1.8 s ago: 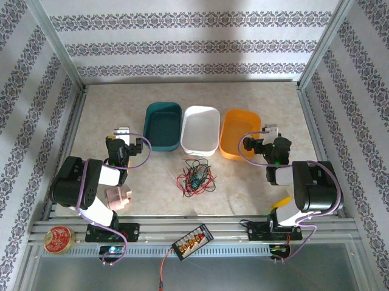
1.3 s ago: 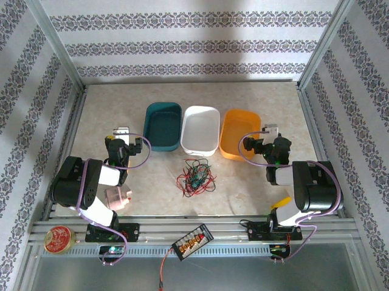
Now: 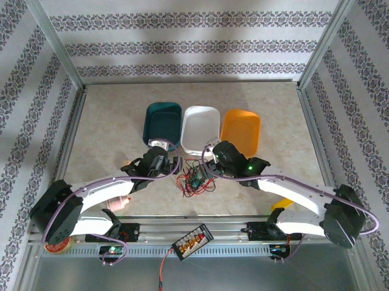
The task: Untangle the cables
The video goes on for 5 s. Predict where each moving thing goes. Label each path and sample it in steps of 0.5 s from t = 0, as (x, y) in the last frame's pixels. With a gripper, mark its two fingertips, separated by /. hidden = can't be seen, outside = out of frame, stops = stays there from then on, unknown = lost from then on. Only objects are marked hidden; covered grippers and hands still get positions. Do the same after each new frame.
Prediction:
red cable: (196, 182) (196, 183) (197, 183) (202, 178) (210, 174) (220, 164) (235, 132) (263, 80) (281, 92) (261, 91) (262, 94)
red cable: (194, 176) (194, 177) (194, 178) (193, 177) (190, 176) (188, 175) stops
red cable: (197, 181) (197, 182) (197, 183) (196, 180) (193, 178) (191, 177) stops
green cables: (196, 178) (197, 179) (197, 179) (195, 176) (192, 174) (189, 172) (187, 171) stops
robot's left gripper: (158, 157)/(178, 159) (174, 160)/(193, 165) (177, 164)/(195, 170) (186, 169)/(188, 169) (183, 168)/(183, 168) (177, 167)/(178, 167) (171, 167)/(172, 167) stops
robot's right gripper: (203, 166)/(219, 157) (203, 174)/(212, 169) (210, 169)/(210, 169) (223, 151)/(223, 151) (253, 136)/(253, 136) (289, 125)/(289, 125) (305, 82)/(305, 82) (312, 34)/(312, 34) (303, 41)/(303, 41) (305, 31)/(305, 31) (282, 48)/(282, 48)

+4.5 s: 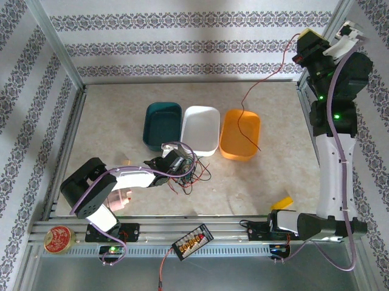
red cable: (261, 91) (262, 94) (255, 95) (247, 90) (243, 96) (245, 120) (245, 135) (239, 141) (238, 143) (239, 142) (241, 138)
robot's right gripper: (305, 31)/(305, 31) (282, 48)/(282, 48) (282, 39)/(282, 39) (271, 35)/(271, 35) (266, 36)/(266, 36) (269, 77)/(269, 77) (274, 93)/(274, 93) (257, 109)/(257, 109) (240, 127)/(240, 127) (233, 135)/(238, 136) (235, 121)/(246, 124)

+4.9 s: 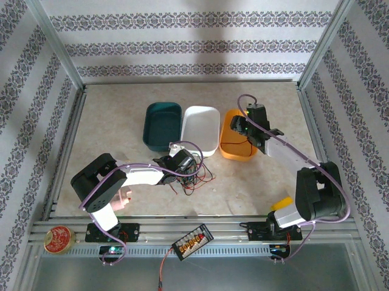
red cable: (187, 175) (187, 175) (190, 172) (193, 170) (198, 166) (208, 159) (206, 158) (210, 147) (212, 143) (219, 135) (238, 115)
red cable: (194, 178) (194, 178) (195, 177) (196, 177) (197, 176) (205, 174) (205, 176) (209, 172) (212, 172) (212, 172) (208, 172)
black cables: (194, 172) (194, 172) (195, 170) (197, 169) (199, 166) (207, 162) (207, 167) (209, 162) (212, 162) (212, 161) (205, 160)
green cables: (188, 170) (188, 170) (189, 169) (190, 167) (192, 165) (199, 160) (200, 165) (203, 163) (205, 163) (204, 162) (196, 160)
robot's left gripper: (176, 163)/(176, 163) (175, 164)/(176, 164) (175, 164)/(176, 164) (175, 164)/(176, 164) (177, 165)/(178, 165) (189, 157)/(189, 157) (164, 171)/(176, 173) (166, 167)/(183, 172) (187, 161)/(200, 167) (199, 164)/(199, 164) (189, 162)/(189, 162)
robot's right gripper: (235, 122)/(246, 125) (206, 154)/(214, 153) (202, 179)/(209, 178) (201, 175)/(204, 174) (213, 154)/(213, 154) (229, 146)/(229, 146) (221, 142)/(221, 142) (222, 130)/(222, 130) (222, 126)/(222, 126) (226, 120)/(226, 120) (264, 95)/(264, 95)

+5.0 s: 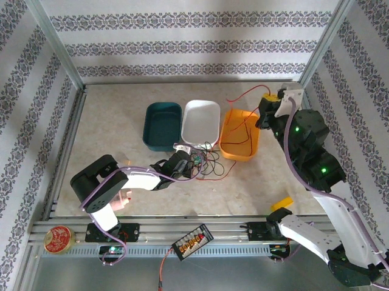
red cable: (238, 115) (246, 99) (241, 120) (238, 132) (238, 135) (238, 136) stops
robot's right gripper: (263, 95)/(263, 95) (259, 79)/(259, 79) (256, 101)/(256, 101) (253, 123)/(253, 123) (250, 134)/(250, 134) (244, 139)/(245, 139) (241, 127)/(252, 129) (245, 125)/(256, 127) (217, 166)/(227, 164) (215, 173)/(226, 171) (216, 178)/(226, 176)

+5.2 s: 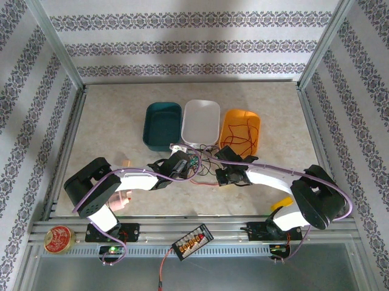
red cable: (206, 175) (206, 175) (206, 174) (206, 175) (207, 176) (214, 171) (221, 166) (227, 171) (226, 172) (226, 172) (225, 167)
robot's right gripper: (222, 178)/(223, 177) (232, 157)/(232, 157) (218, 176)/(229, 173) (218, 180)/(228, 177) (224, 177)/(224, 177) (241, 168)/(241, 168) (260, 148)/(260, 148) (289, 129)/(289, 129) (221, 164)/(228, 163) (205, 176)/(213, 173) (213, 164)/(213, 164)

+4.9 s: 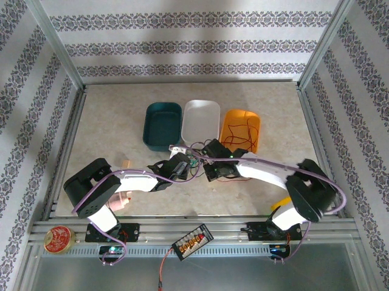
red cable: (226, 172) (221, 145) (237, 130) (227, 131) (224, 130) (222, 129) (221, 128) (231, 121) (242, 115) (249, 109) (242, 111)
black cables: (204, 161) (207, 165) stops
green cables: (195, 160) (196, 158) (204, 156) (203, 159) (203, 159) (203, 159) (204, 158) (203, 160) (202, 161) stops
robot's left gripper: (181, 164)/(181, 164) (179, 165)/(183, 165) (177, 166)/(182, 166) (175, 167)/(182, 168) (175, 163)/(188, 166) (177, 162)/(189, 165) (182, 162)/(196, 167) (202, 154)/(210, 157) (200, 157)/(201, 158) (193, 160)/(193, 161) (191, 161)/(192, 161)
robot's right gripper: (210, 171)/(210, 171) (238, 141)/(238, 141) (260, 116)/(260, 116) (241, 117)/(241, 117) (222, 135)/(222, 135) (227, 118)/(227, 118) (219, 119)/(219, 119) (222, 119)/(222, 119) (242, 116)/(242, 116) (262, 94)/(262, 94) (249, 94)/(249, 94)

